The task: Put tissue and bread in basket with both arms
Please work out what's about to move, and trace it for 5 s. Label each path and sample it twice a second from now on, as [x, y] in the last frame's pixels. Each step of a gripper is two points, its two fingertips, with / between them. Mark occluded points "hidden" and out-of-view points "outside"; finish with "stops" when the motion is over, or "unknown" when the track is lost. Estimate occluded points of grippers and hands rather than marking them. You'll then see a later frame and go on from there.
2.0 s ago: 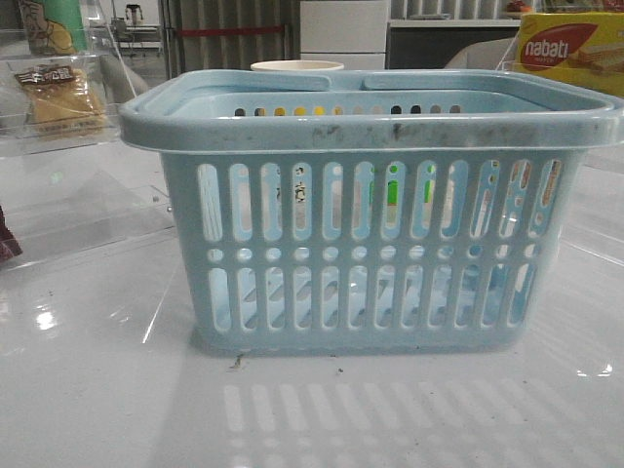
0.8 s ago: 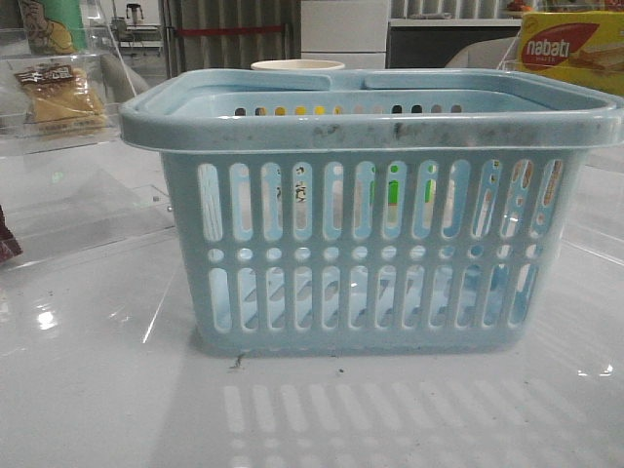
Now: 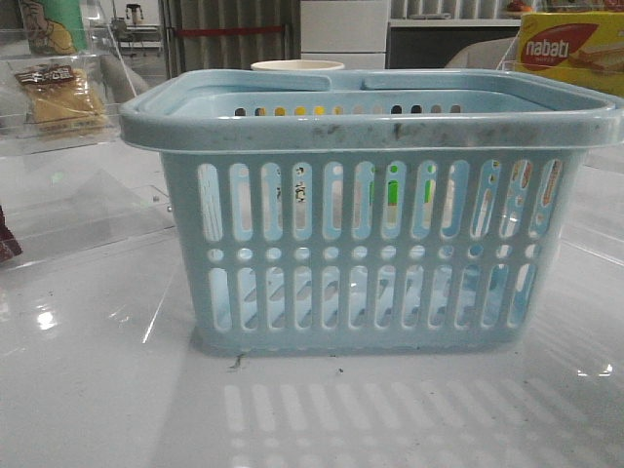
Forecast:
small black tissue pack: hidden hidden hidden hidden hidden hidden hidden hidden [435, 237] [420, 268] [406, 296]

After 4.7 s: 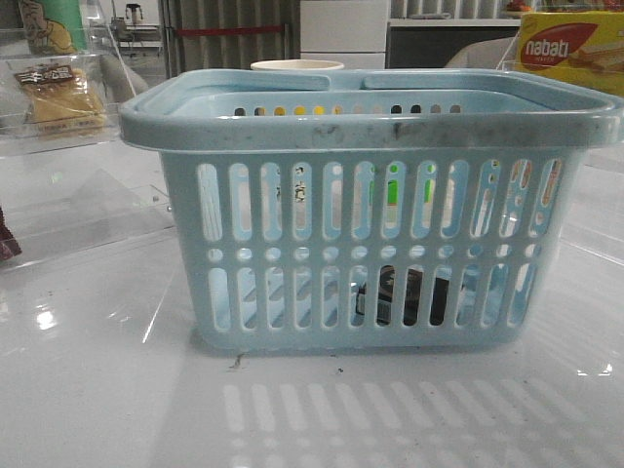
bread in clear wrapper: [60, 97] [60, 97] [60, 97] [60, 97] [60, 97] [60, 97] [62, 97] [52, 53] hidden hidden hidden
left gripper: outside outside outside outside outside [50, 75]/[7, 67] [60, 103]/[21, 96] [38, 56]/[12, 54] outside outside outside

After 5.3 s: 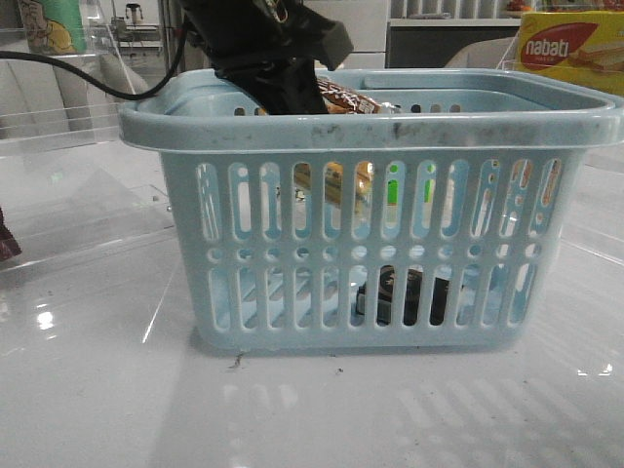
bread in clear wrapper: [339, 146] [322, 193] [304, 240] stops

